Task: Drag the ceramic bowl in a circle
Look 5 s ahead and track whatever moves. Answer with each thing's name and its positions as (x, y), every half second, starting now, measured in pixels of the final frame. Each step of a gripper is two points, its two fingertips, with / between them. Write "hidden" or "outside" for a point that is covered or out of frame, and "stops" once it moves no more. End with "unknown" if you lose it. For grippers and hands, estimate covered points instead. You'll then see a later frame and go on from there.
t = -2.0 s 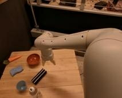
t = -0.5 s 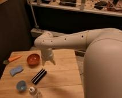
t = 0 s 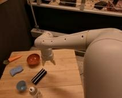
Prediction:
red ceramic bowl: (33, 59) (33, 59) (33, 59) (33, 59) (33, 59) (33, 59) (33, 59) (34, 60) (35, 60) (37, 58) (43, 58)
robot's right gripper: (42, 64)/(54, 63) (43, 64)/(54, 63) (42, 58)/(53, 56) (35, 53)/(46, 50) (33, 55)/(43, 52) (35, 57)/(44, 54) (35, 59)/(44, 56) (37, 59)/(42, 58) (40, 57)/(41, 57) (42, 55)/(42, 55) (47, 53)/(48, 53)

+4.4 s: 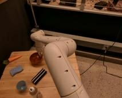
red ceramic bowl: (36, 59) (42, 58) (48, 57) (51, 58) (47, 65) (41, 70) (35, 67) (32, 63) hidden hidden hidden
black box with white stripes: (39, 76) (39, 76) (39, 76) (39, 76) (37, 79) (33, 84) (31, 87) stops
small blue cup: (22, 86) (22, 86) (22, 86) (22, 86) (22, 86) (19, 88) (17, 90) stops
robot's right gripper: (41, 55)/(42, 55) (46, 53)/(46, 53) (55, 54)/(55, 54) (55, 59)/(56, 59) (51, 64)/(52, 63) (45, 67)/(46, 67) (37, 64)/(38, 63) (37, 56)/(38, 55) (45, 51)/(46, 51) (55, 51)/(56, 51) (57, 58)/(58, 57)

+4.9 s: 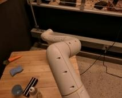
red ceramic bowl: hidden hidden hidden (28, 69) hidden hidden hidden hidden hidden (39, 71) (35, 66)
black box with white stripes: (31, 87) (29, 88) (28, 89) (26, 89) stops
robot's right gripper: (58, 56)/(58, 55) (52, 67)/(52, 66) (39, 72)/(40, 71) (31, 63)/(32, 63) (36, 54)/(37, 54) (50, 52)/(50, 52) (60, 53)/(61, 53) (56, 59)/(57, 58) (50, 67)/(50, 66) (42, 67)/(42, 66) (38, 60)/(39, 60)

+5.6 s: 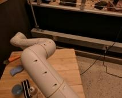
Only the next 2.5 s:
robot's right gripper: (35, 55)/(35, 54) (43, 50)/(44, 50) (51, 50)/(52, 50) (51, 50)/(52, 50) (56, 55)/(56, 55) (57, 63)/(57, 63)

